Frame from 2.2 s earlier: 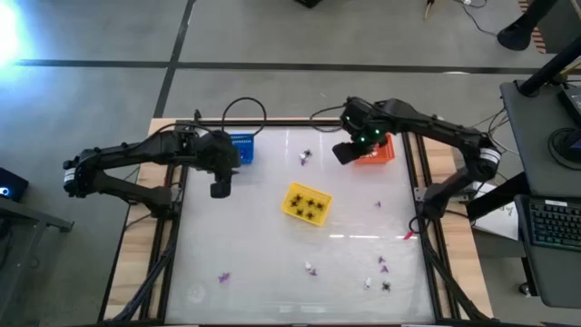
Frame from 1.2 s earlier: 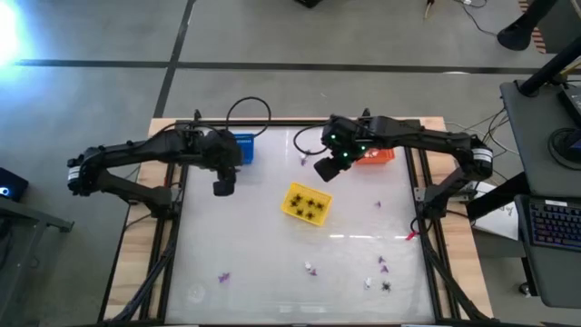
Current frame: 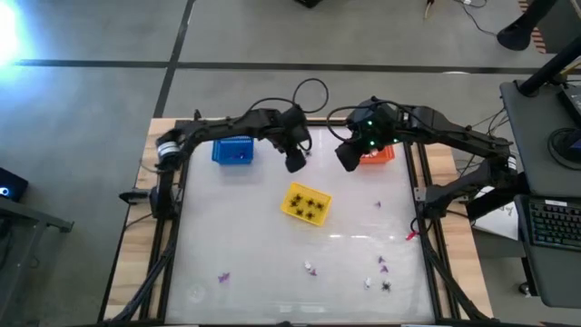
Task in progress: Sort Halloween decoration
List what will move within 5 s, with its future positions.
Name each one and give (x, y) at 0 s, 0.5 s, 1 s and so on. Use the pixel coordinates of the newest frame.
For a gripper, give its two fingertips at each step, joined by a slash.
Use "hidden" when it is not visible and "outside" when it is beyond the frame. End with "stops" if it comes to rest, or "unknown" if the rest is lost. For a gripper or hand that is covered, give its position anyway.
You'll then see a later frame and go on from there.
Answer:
robot's left gripper: (298, 151)/(301, 158) (296, 154)/(302, 159) (295, 155)/(302, 160) (298, 155)/(304, 159) (299, 156)/(305, 160) (298, 157)/(304, 161) (301, 160)/(307, 165) (301, 158)/(306, 162) (300, 157)/(304, 161) (305, 162)/(306, 163) (301, 166)/(303, 167)

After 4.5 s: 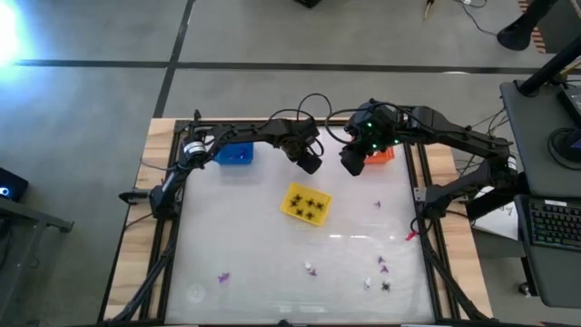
robot's left gripper: (305, 162)/(306, 163) (301, 166)/(303, 167) (305, 157)/(308, 160) (303, 161)/(307, 165) (305, 161)/(309, 164) (307, 164)/(309, 166) (306, 164)/(307, 165) (306, 165)/(306, 165) (301, 161)/(301, 161) (285, 149)/(285, 149) (266, 144)/(266, 144)

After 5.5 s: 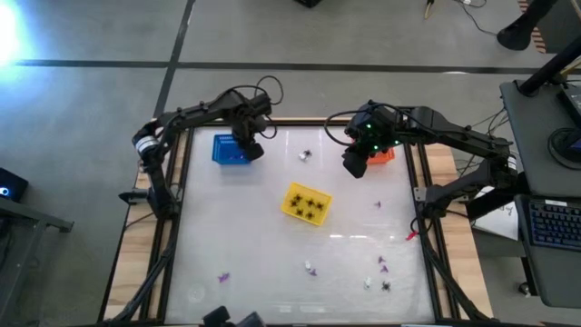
robot's left gripper: (247, 147)/(247, 147) (239, 151)/(239, 151) (237, 148)/(237, 148) (232, 147)/(234, 152) (227, 143)/(229, 147) (217, 148)/(219, 153) stops
robot's right gripper: (343, 157)/(345, 153) (342, 157)/(345, 154) (342, 157)/(344, 154) (341, 160)/(344, 158) (344, 175)/(346, 173) (341, 200)/(344, 197) (343, 231)/(347, 229) (355, 259)/(360, 258) (364, 281)/(369, 282) (363, 289)/(368, 289) (364, 287)/(371, 287)

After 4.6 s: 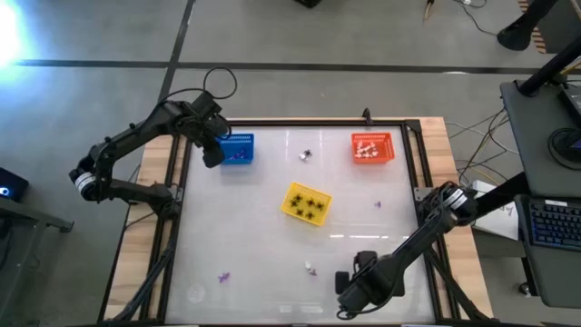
robot's right gripper: (364, 288)/(369, 288) (364, 286)/(372, 287) (367, 284)/(374, 285) (367, 285)/(369, 286) (372, 285)/(372, 285) (370, 279)/(370, 279) (360, 245)/(360, 245) (363, 210)/(363, 210) (364, 178)/(364, 178) (369, 159)/(370, 159) (367, 162)/(371, 161)

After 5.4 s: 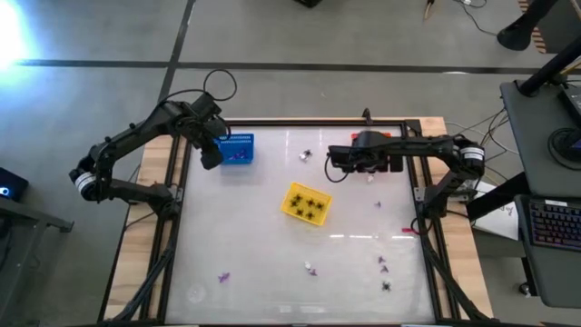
robot's right gripper: (371, 166)/(378, 166) (372, 177)/(379, 177) (368, 178)/(374, 180) (370, 176)/(373, 177) (371, 176)/(371, 176) (368, 182)/(369, 182) (366, 178)/(372, 177) (365, 172)/(371, 171) (366, 172)/(368, 172) (364, 177)/(369, 176) (368, 178)/(368, 178)

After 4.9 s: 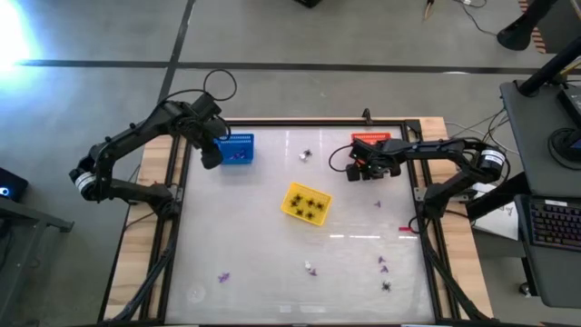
robot's right gripper: (368, 178)/(368, 178) (365, 172)/(365, 172) (365, 159)/(365, 159) (372, 151)/(372, 151) (365, 146)/(365, 146) (353, 149)/(353, 149) (365, 155)/(366, 155) (366, 159)/(366, 159) (376, 166)/(376, 166) (375, 166)/(375, 166) (375, 161)/(375, 161)

